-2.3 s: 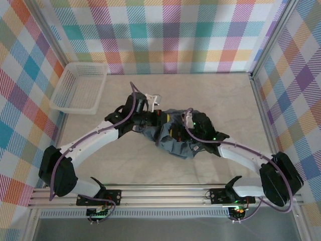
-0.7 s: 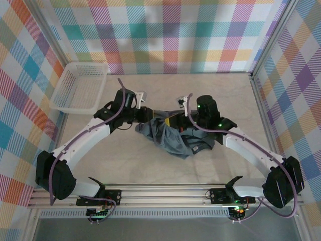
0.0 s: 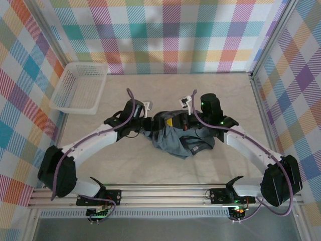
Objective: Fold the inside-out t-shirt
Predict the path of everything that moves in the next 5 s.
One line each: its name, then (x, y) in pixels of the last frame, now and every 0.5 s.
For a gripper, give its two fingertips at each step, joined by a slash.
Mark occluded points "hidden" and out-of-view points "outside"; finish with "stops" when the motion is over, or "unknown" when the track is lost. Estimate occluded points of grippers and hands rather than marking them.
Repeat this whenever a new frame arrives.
robot's left gripper: (150, 123)/(163, 123) (161, 122)/(161, 122) (159, 125)/(159, 125) (163, 122)/(163, 122) (150, 119)/(159, 121) (146, 127)/(156, 128) (141, 127)/(151, 127) (160, 128)/(168, 132) (159, 133)/(167, 137) (163, 136)/(170, 140) (170, 128)/(170, 128)
robot's right gripper: (168, 122)/(168, 122) (175, 117)/(175, 117) (194, 127)/(201, 129) (172, 126)/(176, 123) (173, 117)/(173, 117) (165, 129)/(171, 127) (169, 137)/(169, 137) (168, 135)/(169, 135) (174, 128)/(174, 128) (174, 128)/(174, 128) (184, 121)/(184, 121)

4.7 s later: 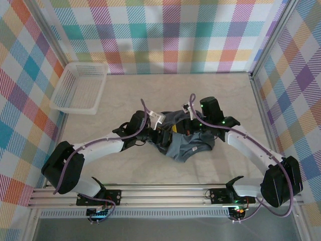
robot's left gripper: (166, 133)/(171, 135) (169, 127)/(170, 127) (169, 123)/(169, 123) (163, 116)/(163, 115) (149, 118)/(156, 118) (163, 124)/(170, 139) (159, 116)/(168, 127) (164, 111)/(164, 111) (167, 115)/(167, 115) (166, 116)/(166, 116) (152, 110)/(152, 110)
robot's right gripper: (173, 129)/(173, 129) (177, 119)/(180, 120) (178, 135)/(182, 132) (177, 129)/(177, 129) (177, 126)/(177, 126) (176, 124)/(176, 124) (177, 125)/(177, 125) (185, 122)/(190, 123) (166, 129)/(170, 128) (169, 119)/(179, 118) (168, 121)/(168, 121)

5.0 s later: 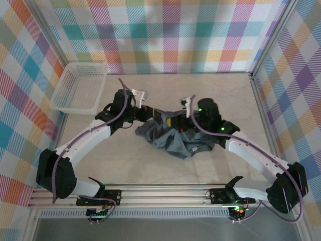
robot's left gripper: (152, 111)/(152, 111) (162, 122)/(162, 122) (160, 127)/(161, 127) (154, 125)/(154, 124) (150, 126)/(150, 126) (168, 125)/(169, 125) (169, 126)/(169, 126) (168, 128)/(168, 128) (169, 127)/(170, 127) stops
robot's right gripper: (168, 121)/(168, 121) (186, 121)/(188, 122) (151, 145)/(159, 144) (157, 143)/(164, 137) (161, 142)/(161, 142) (188, 129)/(192, 129) (178, 123)/(186, 124) (186, 128)/(192, 122) (179, 127)/(180, 121) (178, 126)/(179, 122) (179, 128)/(179, 127)

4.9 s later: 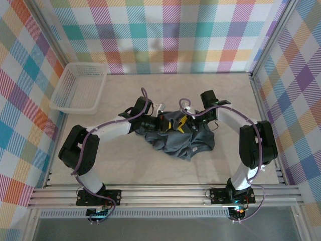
grey-blue t-shirt: (177, 133) (178, 132) (181, 130) (184, 117) (174, 84) (159, 102) (144, 115) (144, 115) (144, 114) stops
robot's left gripper: (170, 126)/(170, 126) (147, 116)/(155, 114) (139, 132)/(150, 127) (139, 118)/(140, 118) (95, 55)/(95, 55) (106, 31)/(106, 31) (131, 85)/(140, 82) (137, 137)/(148, 141) (149, 147)/(150, 147) (141, 131)/(148, 131) (124, 128)/(132, 126)
robot's right gripper: (179, 129)/(180, 125) (186, 115)/(186, 115) (202, 105)/(202, 105) (219, 71)/(219, 71) (284, 25)/(284, 25) (275, 9)/(275, 9) (209, 71)/(219, 74) (172, 135)/(182, 134) (175, 135)/(187, 133) (153, 157)/(160, 144) (151, 147)/(151, 147)

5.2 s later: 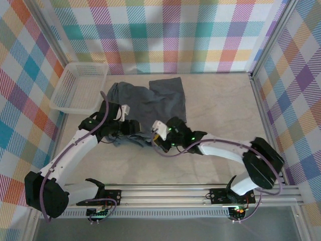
grey-blue t-shirt: (143, 111) (147, 119) (148, 120) (149, 121) stops
robot's left gripper: (130, 129)/(139, 128) (145, 130)/(158, 138) (162, 125)/(162, 125) (164, 130)/(164, 130) (164, 127)/(164, 127) (152, 116)/(158, 117) (151, 124)/(157, 125) (162, 127)/(162, 127) (161, 131)/(161, 131) stops
robot's right gripper: (154, 140)/(154, 140) (162, 137)/(162, 137) (175, 121)/(176, 120) (171, 127)/(176, 126) (166, 134)/(167, 134) (171, 125)/(171, 125) (171, 122)/(171, 122) (181, 118)/(181, 118) (196, 118)/(202, 123) (170, 139)/(178, 136) (172, 145)/(178, 139)

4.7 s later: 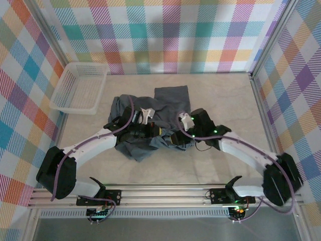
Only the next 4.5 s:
robot's left gripper: (160, 131)/(160, 131) (161, 131)/(161, 130) (161, 131)/(161, 131) (161, 131)/(161, 131) (161, 131)/(161, 131) (152, 131)/(152, 131) (153, 129)/(157, 131) (168, 137)/(174, 143) (169, 135)/(169, 135) (178, 122)/(178, 122)
robot's right gripper: (171, 138)/(178, 134) (174, 150)/(178, 141) (174, 149)/(174, 141) (173, 144)/(173, 137) (173, 145)/(173, 138) (176, 129)/(176, 129) (178, 134)/(178, 134) (177, 132)/(177, 131) (178, 132)/(178, 132) (186, 124)/(187, 123)

